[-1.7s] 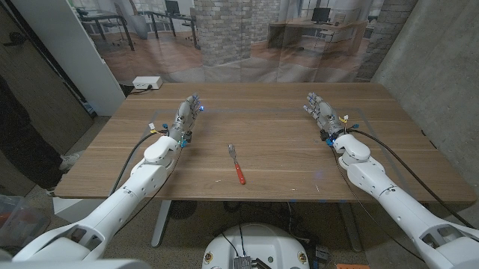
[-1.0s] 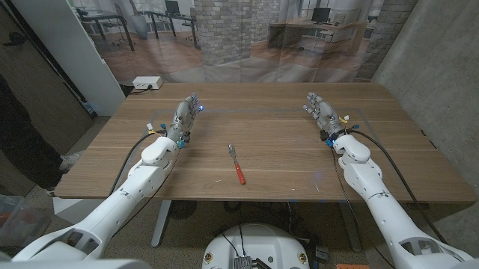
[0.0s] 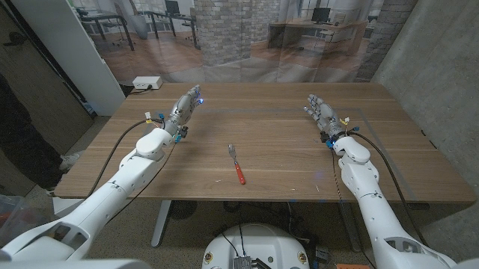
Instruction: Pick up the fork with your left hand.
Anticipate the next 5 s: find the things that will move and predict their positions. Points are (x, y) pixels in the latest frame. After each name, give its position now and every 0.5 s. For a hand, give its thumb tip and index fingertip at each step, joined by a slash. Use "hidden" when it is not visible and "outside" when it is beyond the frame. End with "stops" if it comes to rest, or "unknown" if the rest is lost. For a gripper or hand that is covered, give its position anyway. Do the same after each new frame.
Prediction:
left robot hand: (201, 101)/(198, 87) (204, 97)/(203, 84) (207, 93)/(207, 80) (210, 90)/(212, 76) (212, 86)/(216, 73) (215, 82)/(220, 70) (220, 83)/(227, 71) (225, 85)/(234, 72) (231, 86)/(240, 72) (235, 90)/(246, 72) (239, 93)/(253, 73)

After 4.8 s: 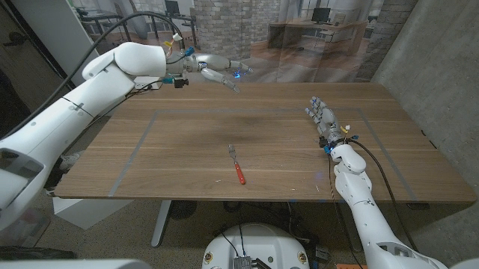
left robot hand: (238, 92)/(250, 72) (239, 95)/(257, 75) (241, 97)/(265, 78) (240, 99)/(269, 79) (239, 103)/(272, 87) (236, 110)/(270, 96) (234, 117)/(269, 105) (233, 123)/(267, 112) (232, 129)/(266, 119) (230, 135)/(262, 126) (225, 139)/(258, 130)
right robot hand: (307, 110)/(312, 100) (307, 109)/(312, 99) (307, 108)/(312, 98) (308, 105)/(314, 96) (309, 104)/(315, 95) (309, 104)/(315, 95) (309, 103)/(315, 94) (310, 102)/(316, 92) (312, 98)/(318, 89) (311, 97)/(317, 87) (309, 96)/(315, 87)

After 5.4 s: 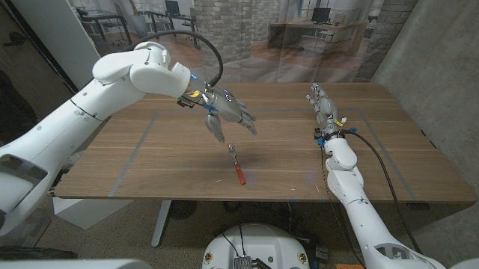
left robot hand: (223, 142)/(255, 134) (222, 146)/(253, 139) (222, 149)/(251, 143) (221, 152)/(251, 146) (220, 156)/(249, 149) (220, 159)/(249, 152) (221, 161)/(248, 155) (220, 165)/(246, 157) (219, 167)/(245, 159) stops
right robot hand: (307, 96)/(313, 87) (306, 96)/(312, 87) (305, 96)/(311, 87) (304, 96)/(309, 87) (302, 97)/(307, 87) (301, 98)/(306, 88) (300, 99)/(304, 89) stops

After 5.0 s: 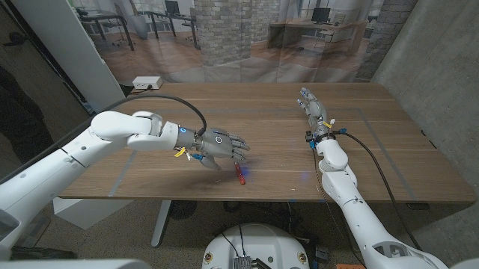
left robot hand: (221, 169)/(245, 163) (222, 170)/(245, 164) (223, 172)/(245, 165) (225, 174)/(245, 167) (227, 176)/(248, 171) (228, 177)/(249, 174) (230, 178)/(250, 176) (234, 178)/(250, 178) (237, 176)/(249, 179) stops

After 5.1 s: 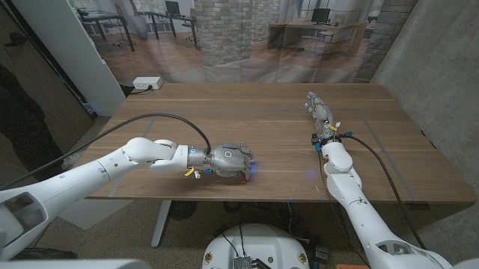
fork with red handle: (242, 163) (241, 162) (240, 161) (239, 158) (241, 151) (242, 143) (242, 134) (242, 123) (242, 115) (242, 108) (242, 103)
left robot hand: (239, 175)/(248, 179) (239, 175)/(248, 178) (238, 174)/(247, 175) (236, 172)/(245, 171) (236, 166)/(244, 163) (237, 158)/(245, 154) (238, 150)/(246, 148) (239, 140)/(247, 139) (239, 133)/(247, 131) (239, 126)/(247, 123) (239, 121)/(248, 119)
right robot hand: (305, 105)/(308, 96) (307, 104)/(310, 95) (307, 103)/(310, 94) (307, 103)/(310, 94) (307, 102)/(310, 93) (307, 101)/(310, 91) (307, 99)/(310, 90) (307, 97)/(311, 87) (307, 93)/(310, 84) (306, 91)/(309, 81) (306, 89)/(309, 79)

